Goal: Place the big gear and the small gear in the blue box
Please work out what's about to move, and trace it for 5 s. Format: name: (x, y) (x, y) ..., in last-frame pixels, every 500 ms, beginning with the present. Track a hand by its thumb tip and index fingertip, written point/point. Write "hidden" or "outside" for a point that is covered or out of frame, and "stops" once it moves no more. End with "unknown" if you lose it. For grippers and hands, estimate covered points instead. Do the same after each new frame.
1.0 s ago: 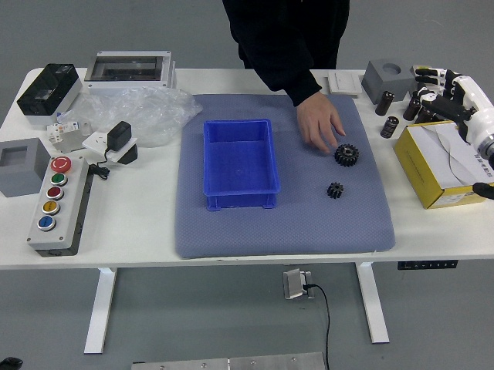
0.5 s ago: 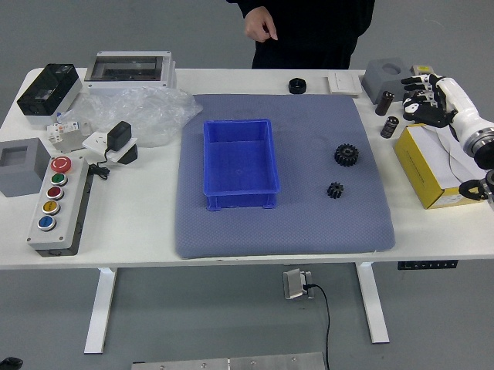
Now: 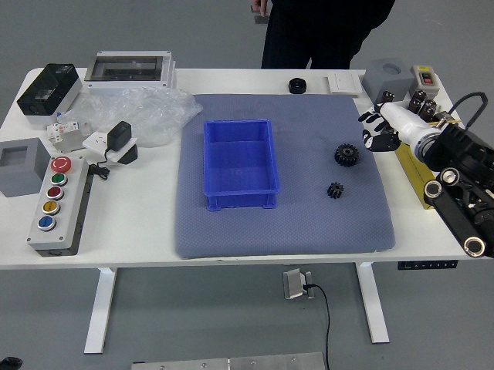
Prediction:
big black gear: (347, 155) (347, 155) (347, 155) (347, 155) (347, 155) (347, 155) (347, 155) (349, 148) (340, 116) (268, 112) (228, 146)
white and black robot hand: (365, 135)/(359, 119) (355, 154)/(349, 127) (347, 165)/(344, 130) (341, 162)/(342, 127) (342, 167)/(344, 135) (339, 169)/(343, 142) (339, 164)/(343, 145) (340, 156)/(346, 138) (333, 126)/(337, 104) (266, 126)/(264, 98) (228, 156)/(222, 124)
human hand: (263, 16)/(258, 12) (261, 8)/(258, 4) (238, 10)/(234, 7) (230, 10)/(225, 7) (225, 4)/(222, 1) (220, 4)/(218, 1) (217, 4)/(215, 1) (215, 3)/(214, 0) (217, 4)/(215, 1) (225, 5)/(222, 1) (225, 4)/(222, 1)

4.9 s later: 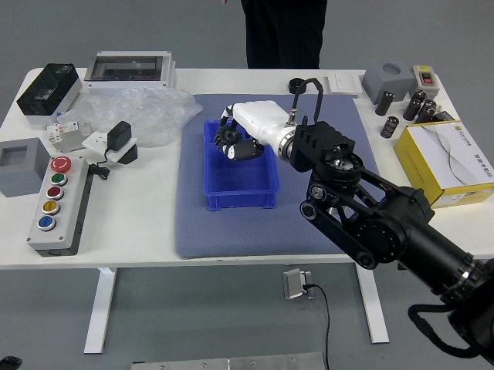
big black gear: (228, 138) (226, 179) (221, 180) stops
small black gear: hidden hidden (335, 190) (335, 190) (335, 190) (335, 190) (336, 190) (338, 187) (326, 155) (276, 122) (247, 148)
white and black robot hand: (229, 154)/(222, 124) (222, 164)/(222, 126) (268, 145)/(274, 102) (323, 175)/(329, 149) (324, 188)/(329, 166) (327, 198)/(330, 180) (332, 199)/(331, 182) (335, 196)/(333, 180) (323, 165)/(321, 147) (275, 134)/(271, 113) (244, 153)/(240, 128)

